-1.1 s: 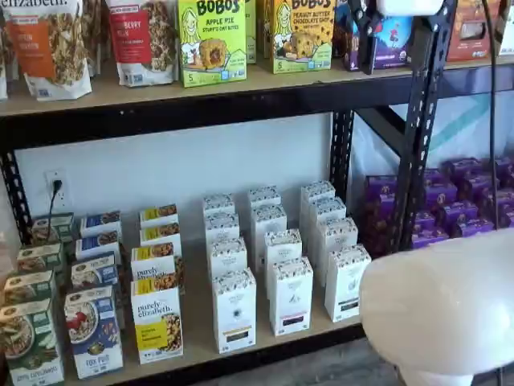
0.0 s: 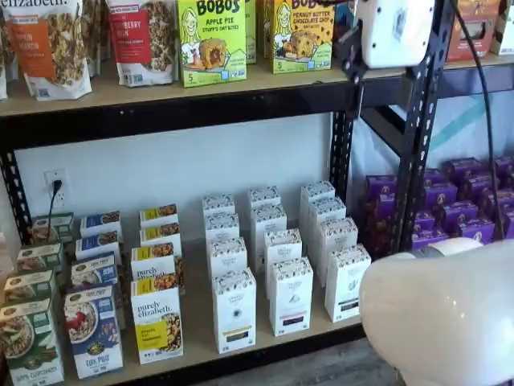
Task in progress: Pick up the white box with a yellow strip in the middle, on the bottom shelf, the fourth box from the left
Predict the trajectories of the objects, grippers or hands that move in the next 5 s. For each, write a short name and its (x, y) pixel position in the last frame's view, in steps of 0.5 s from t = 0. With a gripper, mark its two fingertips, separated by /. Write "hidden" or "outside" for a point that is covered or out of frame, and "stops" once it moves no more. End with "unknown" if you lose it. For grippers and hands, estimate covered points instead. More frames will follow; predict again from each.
gripper: (354, 112)/(402, 108) (338, 153)/(383, 147) (326, 180)/(369, 174) (312, 210)/(352, 205) (296, 243)/(333, 238) (284, 264)/(320, 258) (274, 281)/(309, 274) (267, 290)/(300, 282) (259, 298)/(292, 290) (256, 301)/(287, 292) (249, 298)/(280, 289)

